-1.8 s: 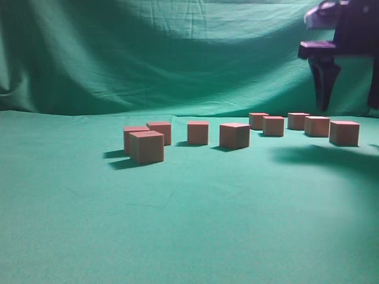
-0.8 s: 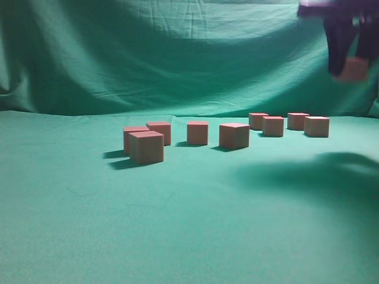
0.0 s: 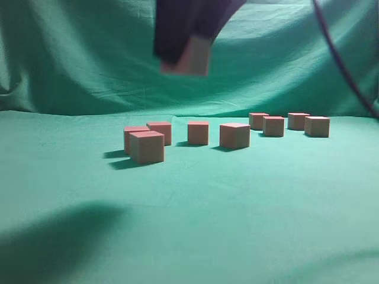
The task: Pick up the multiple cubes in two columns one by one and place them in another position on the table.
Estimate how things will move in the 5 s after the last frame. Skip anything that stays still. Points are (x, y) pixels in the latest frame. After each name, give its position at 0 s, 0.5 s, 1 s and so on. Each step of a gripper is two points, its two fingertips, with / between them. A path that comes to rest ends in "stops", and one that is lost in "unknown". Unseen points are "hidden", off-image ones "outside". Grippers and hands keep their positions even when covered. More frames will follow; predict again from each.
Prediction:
pink cube: (185, 54) (182, 95) (178, 136) (176, 152) stops
pink cube: (273, 126) (273, 126) (273, 126) (273, 126) (273, 126) (273, 126) (273, 126) (273, 126) (284, 74) (293, 27) hidden
black robot gripper: (168, 63)/(199, 53) (166, 105)/(194, 95) (165, 147)/(189, 136) (164, 139)/(200, 126) (170, 70)/(215, 60) (226, 34)/(270, 31) (265, 68)/(303, 67) (261, 114)/(288, 115) (269, 73)/(294, 72) (277, 28)/(303, 25) outside

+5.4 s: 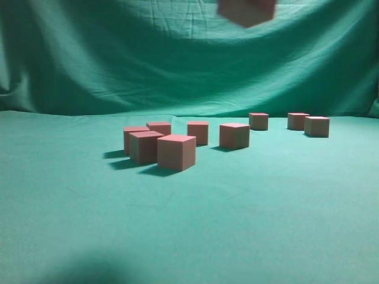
pink cube: (246, 4) (234, 110) (228, 148) (227, 157) stops
pink cube: (317, 127) (317, 127) (317, 127) (317, 127) (317, 127) (317, 127) (317, 127) (317, 127) (316, 99) (313, 30) hidden
black robot gripper: outside (204, 143)/(239, 137) (203, 150)/(236, 145) (192, 160)/(248, 159) (194, 112)/(256, 108) (242, 36)/(294, 29) (271, 55)/(311, 49) (291, 98)/(320, 96) (302, 97)/(324, 96) (298, 29)/(321, 27) outside

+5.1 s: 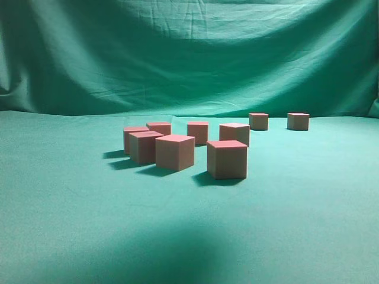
pink cube: hidden (257, 36) (229, 124) (221, 165) (218, 171) stops
black robot gripper: outside outside (199, 122)/(237, 114) (191, 163)/(228, 154) (191, 163)/(239, 152) outside (256, 50)/(296, 50) (246, 79)/(283, 80) (240, 108)/(272, 108) (242, 119)/(269, 119) (249, 120)/(268, 118)

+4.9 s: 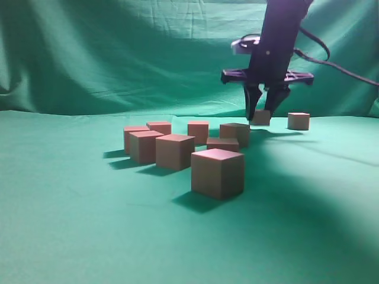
pink cube: (259, 118) hidden hidden hidden hidden (166, 45) (156, 119) (150, 173) (150, 178) stops
black robot gripper: (249, 120)/(268, 118) outside outside outside outside (148, 44)/(186, 41) (137, 125)/(170, 114) (119, 173)/(154, 157) (85, 133)/(136, 122) outside (277, 47)/(319, 49)

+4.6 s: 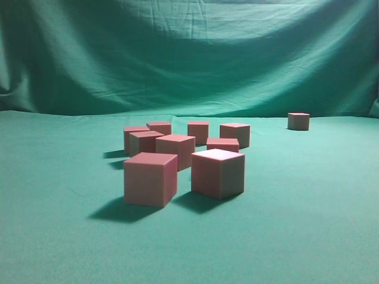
pink cube: (298, 121) (298, 121) (298, 121) (301, 121) (307, 47) hidden hidden (85, 61) (87, 145) (92, 169) (92, 173)
black robot gripper: outside (277, 47)/(319, 49) (284, 108)/(322, 108) (292, 124)/(312, 122) (296, 54)/(316, 51) outside outside outside (60, 158)/(110, 149) (55, 181)/(119, 167) outside

